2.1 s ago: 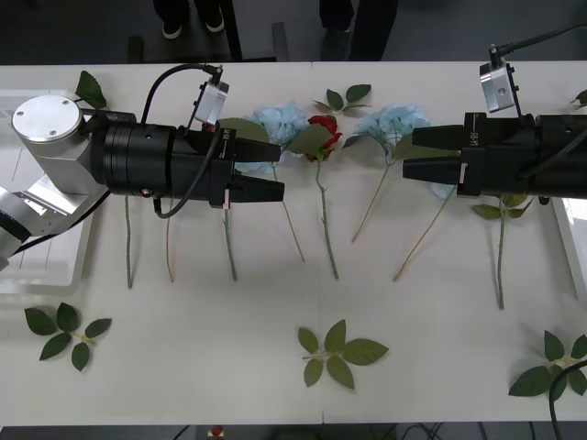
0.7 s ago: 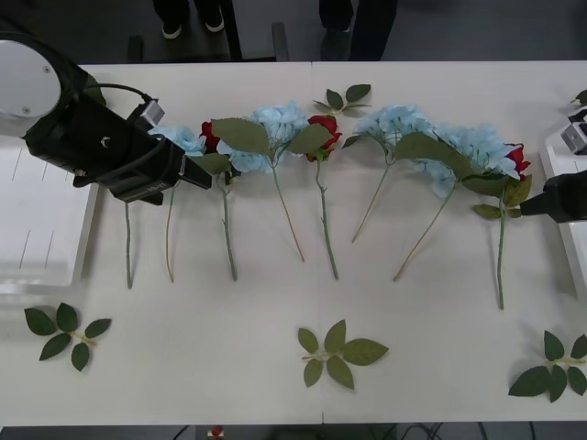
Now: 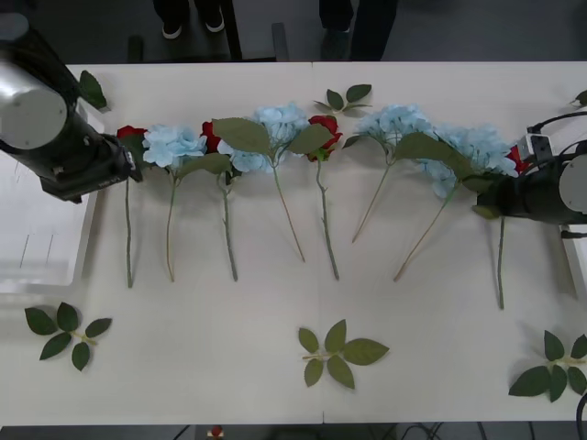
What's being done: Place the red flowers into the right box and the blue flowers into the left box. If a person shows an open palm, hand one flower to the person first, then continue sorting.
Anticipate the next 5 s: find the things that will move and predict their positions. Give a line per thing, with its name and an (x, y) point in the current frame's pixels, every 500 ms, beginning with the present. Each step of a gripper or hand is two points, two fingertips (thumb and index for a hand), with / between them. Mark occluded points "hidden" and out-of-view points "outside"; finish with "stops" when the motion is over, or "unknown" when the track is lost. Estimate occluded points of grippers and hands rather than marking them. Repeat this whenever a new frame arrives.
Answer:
red rose: (503, 211) (506, 212) (527, 193) hidden hidden hidden hidden hidden hidden hidden hidden
red rose: (129, 190) (129, 190) (129, 190) (129, 190) (129, 190) (129, 190) (129, 194) (128, 189) (127, 146) (175, 100) (253, 75)
blue hydrangea: (177, 181) (177, 181) (177, 181) (177, 181) (177, 181) (177, 181) (177, 182) (177, 182) (173, 183) (166, 185) (165, 185)
left gripper: (134, 171)/(140, 180) (167, 193)/(179, 198) (155, 180)/(166, 182) (126, 182)/(144, 180) (120, 205)/(145, 201) (121, 204)/(148, 199) (124, 201)/(138, 198) (125, 193)/(130, 193) (119, 154)/(124, 157) (168, 114)/(171, 119) (251, 92)/(251, 97)
right gripper: (481, 197)/(479, 207) (500, 202)/(497, 212) (528, 187)/(528, 192) outside outside outside (559, 161)/(559, 168) (476, 180)/(474, 189) (432, 201)/(427, 210) (424, 199)/(424, 212) (429, 196)/(438, 214)
human hand: outside outside outside outside outside outside outside outside outside (361, 8)/(387, 34) (370, 12)/(404, 48)

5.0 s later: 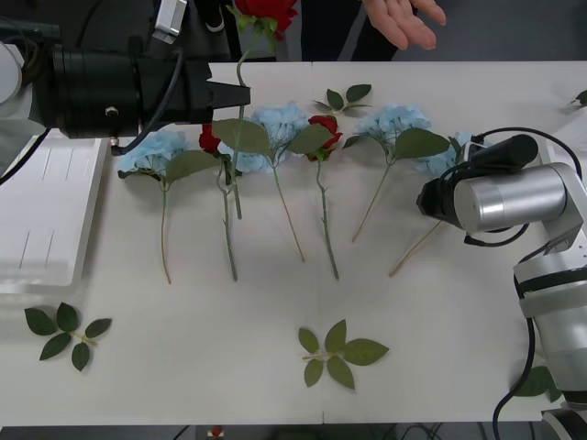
red rose: (252, 76) (258, 65) (259, 57) (260, 57) (260, 57) (260, 56) (260, 55) (260, 55) (260, 55) (260, 55) (267, 59)
blue hydrangea: (463, 187) (460, 177) (454, 157) (489, 87) (482, 14) (452, 28) (421, 49) (418, 49) (414, 37) hidden hidden
left gripper: (249, 93)/(249, 98) (262, 83)/(262, 88) (264, 80)/(264, 85) (264, 80)/(264, 84) (264, 80)/(264, 84) (264, 79)/(265, 83) (264, 78)/(265, 83) (264, 78)/(265, 82) (264, 78)/(265, 82) (264, 78)/(265, 82) (271, 82)/(272, 87)
right gripper: (428, 195)/(437, 214) (440, 192)/(447, 205) (451, 180)/(454, 186) (492, 129)/(494, 136) (474, 44)/(475, 51) (453, 29)/(454, 35) (432, 19)/(433, 25) (428, 17)/(434, 24) (420, 24)/(435, 37) (439, 113)/(440, 121) (411, 143)/(408, 145)
human hand: (370, 13)/(404, 48) (365, 6)/(404, 50) (356, 9)/(393, 50) (349, 7)/(383, 44) (361, 15)/(398, 41) outside outside outside outside outside outside

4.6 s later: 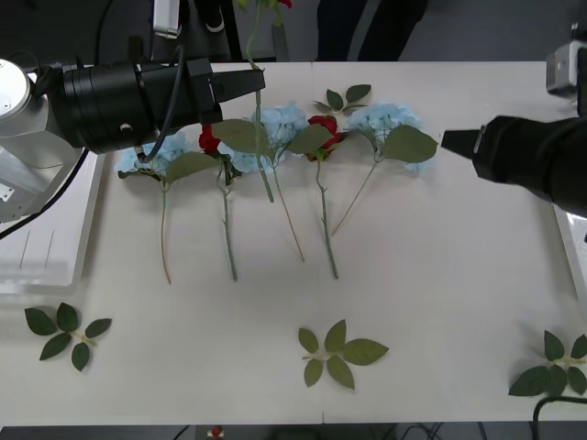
red rose: (260, 55) (270, 61) (288, 69) (326, 81) (339, 88) (339, 88) (350, 86) (482, 71) (585, 115) hidden hidden
left gripper: (264, 78)/(265, 82) (273, 84)/(274, 89) (291, 92)/(291, 97) (328, 107)/(329, 111) (344, 115)/(345, 119) (344, 115)/(345, 119) (348, 118)/(354, 115) (338, 121)/(351, 112) (227, 135)/(226, 129) (204, 165)/(214, 161) (182, 196)/(202, 193)
right gripper: (444, 137)/(441, 144) (399, 145)/(396, 146) (363, 152)/(362, 147) (360, 162)/(358, 157) (340, 186)/(337, 183) (313, 188)/(309, 185) (318, 181)/(317, 178) (437, 159)/(437, 155) outside outside outside

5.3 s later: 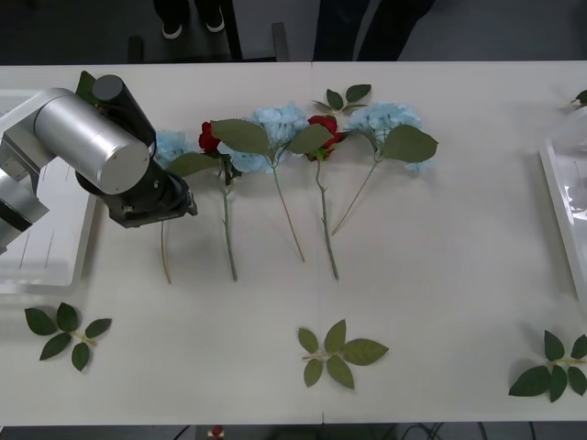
blue hydrangea: (384, 153) (384, 153) (384, 153) (384, 153) (384, 153) (384, 154) (383, 150) (389, 140) (397, 95) (388, 54) (367, 32)
left gripper: (169, 214)/(195, 212) (166, 201)/(192, 197) (162, 187)/(189, 182) (158, 209)/(184, 204) (161, 212)/(195, 207) (162, 207)/(182, 204) (164, 204)/(173, 202) stops
right gripper: outside outside (442, 172)/(439, 180) (360, 181)/(357, 191) (350, 161)/(360, 181) (360, 169)/(367, 180) (372, 168)/(377, 173) (384, 157)/(388, 160) (386, 128)/(390, 132) (373, 87)/(377, 91) (354, 46)/(359, 49)
human hand: outside outside outside outside outside (245, 43)/(275, 99) (253, 66)/(285, 115) (257, 85)/(289, 127) (260, 83)/(292, 122) (265, 74)/(298, 110) (271, 62)/(302, 95)

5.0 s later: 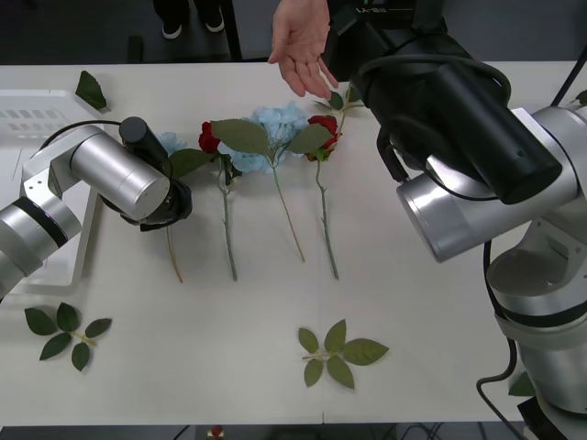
blue hydrangea: (367, 32) (362, 23) (362, 23) (362, 21) (360, 14) hidden hidden hidden hidden hidden hidden
blue hydrangea: (165, 186) (165, 186) (165, 186) (165, 186) (165, 186) (164, 186) (164, 186) (148, 177) (113, 133) (40, 105) (2, 95)
left gripper: (164, 203)/(170, 202) (164, 203)/(170, 202) (164, 203)/(170, 202) (164, 203)/(170, 202) (164, 203)/(170, 202) (163, 203)/(169, 202) (163, 203)/(169, 202) (143, 195)/(149, 195) (102, 158)/(108, 158) (35, 138)/(40, 139) outside
right gripper: (354, 46)/(359, 49) (349, 32)/(354, 35) (349, 32)/(354, 35) (344, 31)/(360, 35) (332, 35)/(366, 41) (339, 73)/(361, 80) (380, 174)/(383, 183) (367, 181)/(363, 191) (332, 157)/(325, 168) (318, 171)/(315, 185) (318, 179)/(321, 194)
human hand: (271, 62)/(302, 95) (265, 44)/(283, 57) (304, 16)/(318, 25) (304, 3)/(315, 12) outside outside outside outside outside outside outside

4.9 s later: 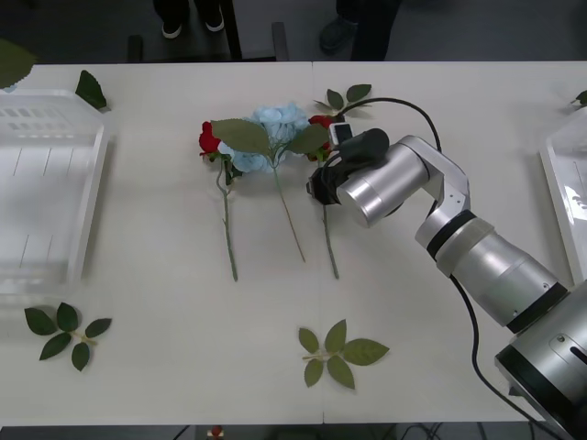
blue hydrangea: (2, 87) (2, 124) (7, 159) (15, 177) stops
red rose: (323, 179) (333, 174) (367, 156) (409, 132) hidden hidden hidden hidden hidden hidden hidden
blue hydrangea: (273, 160) (278, 160) (285, 159) (291, 160) stops
left gripper: outside outside outside outside outside (124, 196)/(178, 171) (162, 199)/(214, 180) (192, 204)/(239, 188) (197, 206)/(233, 191) (204, 202)/(228, 193) (212, 198)/(222, 194)
right gripper: (316, 179)/(318, 195) (329, 180)/(334, 187) (365, 164)/(371, 166) (407, 140)/(413, 142) outside outside outside outside outside outside (411, 149)/(410, 156)

